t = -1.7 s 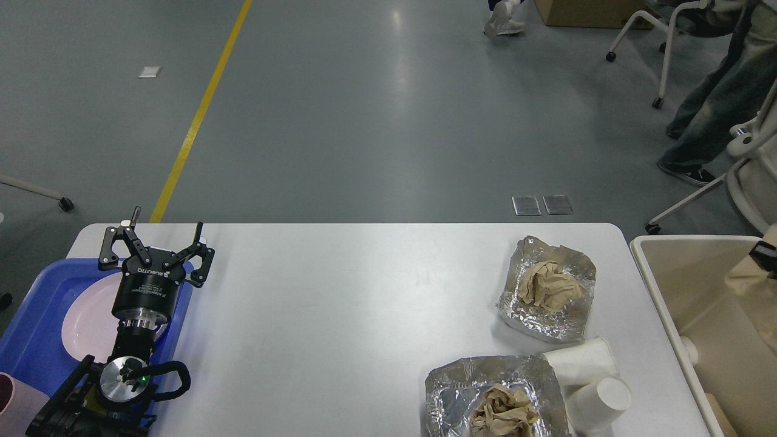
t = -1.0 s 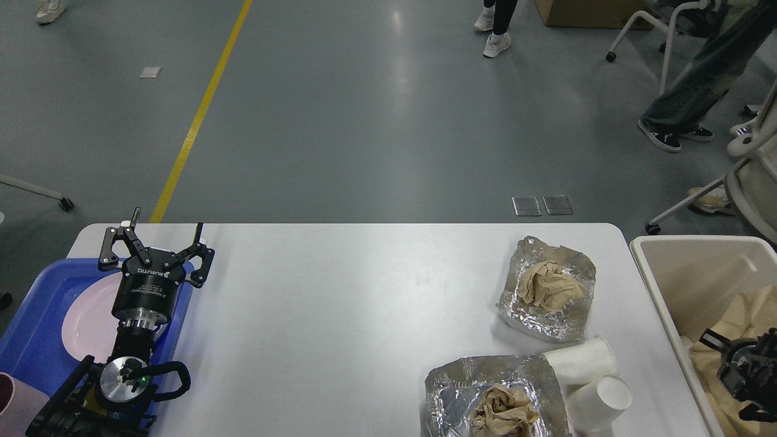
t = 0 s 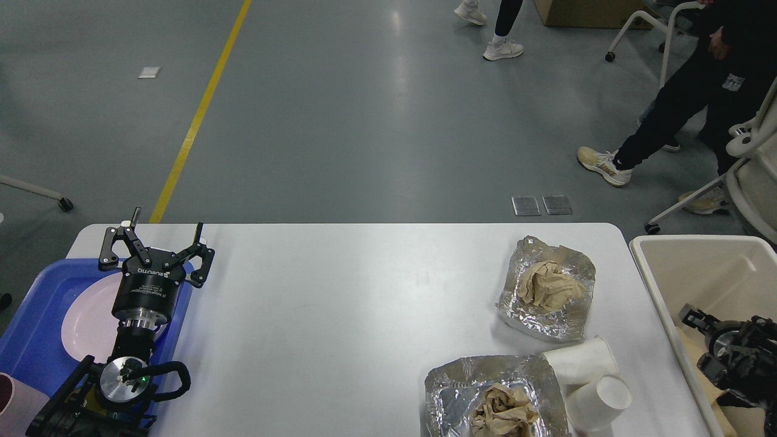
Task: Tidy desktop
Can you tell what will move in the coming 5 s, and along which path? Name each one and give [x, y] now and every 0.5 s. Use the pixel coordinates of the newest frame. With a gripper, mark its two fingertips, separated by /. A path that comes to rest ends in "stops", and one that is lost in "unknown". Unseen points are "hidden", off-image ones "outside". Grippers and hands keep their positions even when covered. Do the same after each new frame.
crumpled brown paper: [505, 413] [505, 413] [505, 413] [505, 413] [505, 413] [505, 413] [505, 413] [505, 413] [506, 413] [514, 400] [546, 347]
robot's right gripper: [697, 311]/[748, 339] [671, 270]/[720, 296] [592, 197]/[656, 207] [536, 241]/[607, 240] [501, 289]/[564, 290] [475, 384]/[528, 386] [474, 410]/[526, 413] [474, 422]/[522, 426] [496, 430]/[496, 430] [495, 410]/[495, 410] [516, 338]/[516, 338]

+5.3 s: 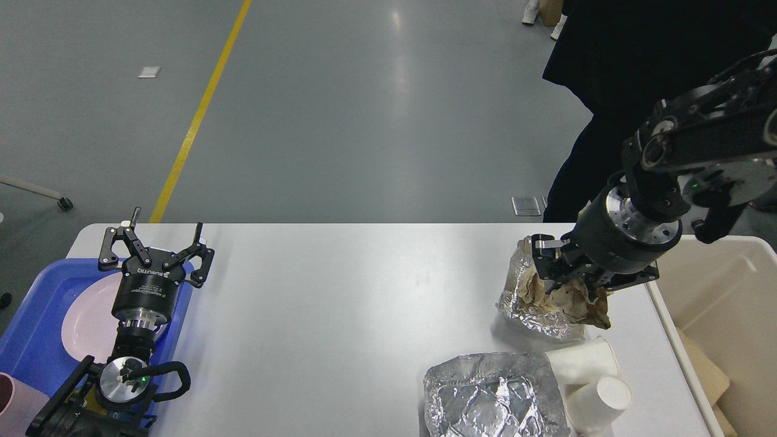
crumpled brown paper: [579, 301] [686, 263] [762, 249] hidden [727, 376] [719, 382] [720, 409] stops
robot's right gripper: [559, 292]/[559, 292] [651, 242]/[651, 242] [759, 233]/[759, 233] [747, 310]/[747, 310] [725, 359]/[740, 366] [707, 346]/[763, 372] [722, 313]/outside [659, 240]/[719, 254] [543, 231]/[610, 226] [503, 266]/[571, 258] [451, 365]/[507, 362]

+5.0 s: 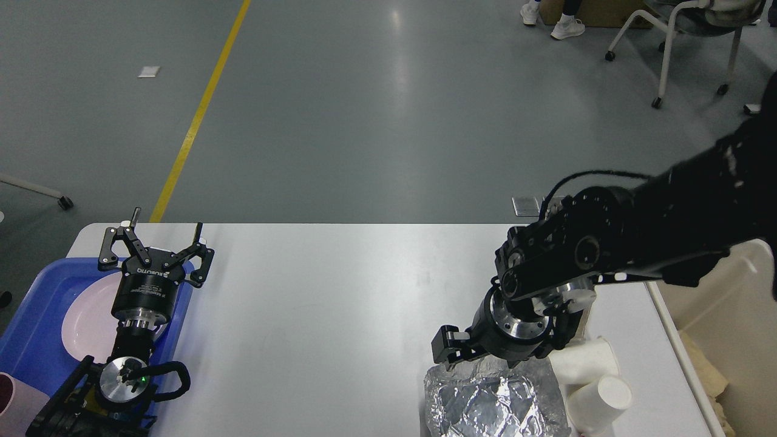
large foil tray: [494, 397] [494, 397] [496, 398] [509, 398] [513, 395] [512, 386] [513, 372] [590, 273] [656, 277] [705, 299] [753, 321]
robot's right gripper: [451, 365]/[507, 361] [417, 424]/[468, 418] [394, 433]/[437, 426] [436, 411]/[454, 407] [444, 425]/[444, 425] [436, 419]/[436, 419] [444, 377]/[444, 377] [501, 279]/[501, 279] [629, 262]/[629, 262] [733, 269]/[733, 269] [749, 280]/[749, 280]

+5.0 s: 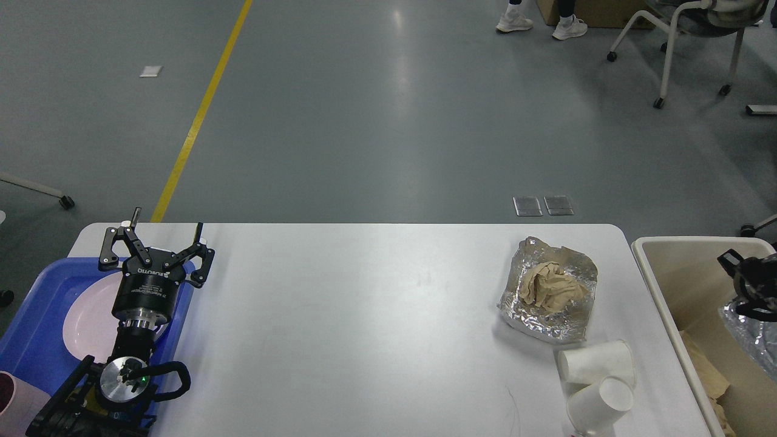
large foil tray: [755, 322] [742, 348] [728, 360] [711, 366] [696, 363] stops
robot's right gripper: [749, 282]/[749, 282] [738, 311]/[738, 311] [707, 294]/[747, 333] [710, 283]/[750, 321] [673, 204]/[727, 229] [574, 185]/[643, 189] [544, 252]/[617, 246] [527, 280]/[586, 272] [513, 325]/[549, 297] [526, 335]/[551, 304] [533, 346]/[549, 326]

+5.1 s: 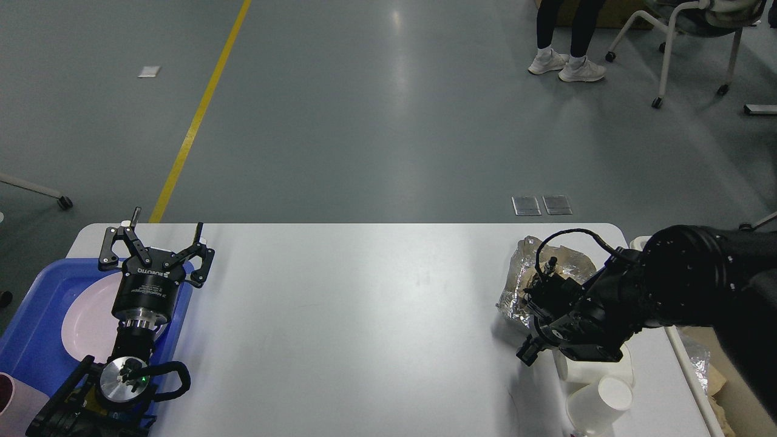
small foil tray: [548, 290] [558, 286] [560, 276] [598, 268] [645, 269] [686, 280] [732, 296] [749, 316] [749, 358] [754, 382] [741, 388]
crumpled brown paper: [552, 282] [565, 275] [567, 265] [605, 261] [652, 267] [696, 281] [745, 301] [761, 323] [759, 372] [765, 404] [753, 415]
white paper cup: [599, 404] [602, 409] [610, 414] stops
robot's right gripper: [534, 344]/[549, 326] [539, 332]/[539, 332] [531, 326]/[531, 326] [549, 296]/[549, 296] [593, 273]/[593, 273] [619, 253]/[619, 253] [671, 273]/[671, 273] [703, 289]/[703, 289] [717, 315]/[717, 315] [745, 334]/[745, 334] [711, 334]/[755, 372]

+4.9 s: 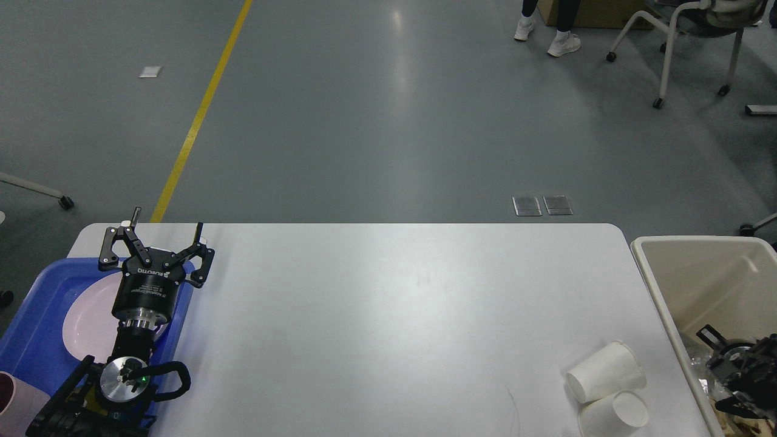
small foil tray: [743, 388] [733, 387] stops
robot's right gripper: [728, 346]/[736, 352] [720, 326]/[764, 364] [700, 284]/[746, 317] [607, 220]/[665, 233] [544, 231]/[614, 225] [545, 258]/[618, 256] [556, 319]/[615, 323] [595, 371]/[652, 382] [622, 395]/[679, 408] [614, 390]/[669, 404] [617, 381]/[674, 397]

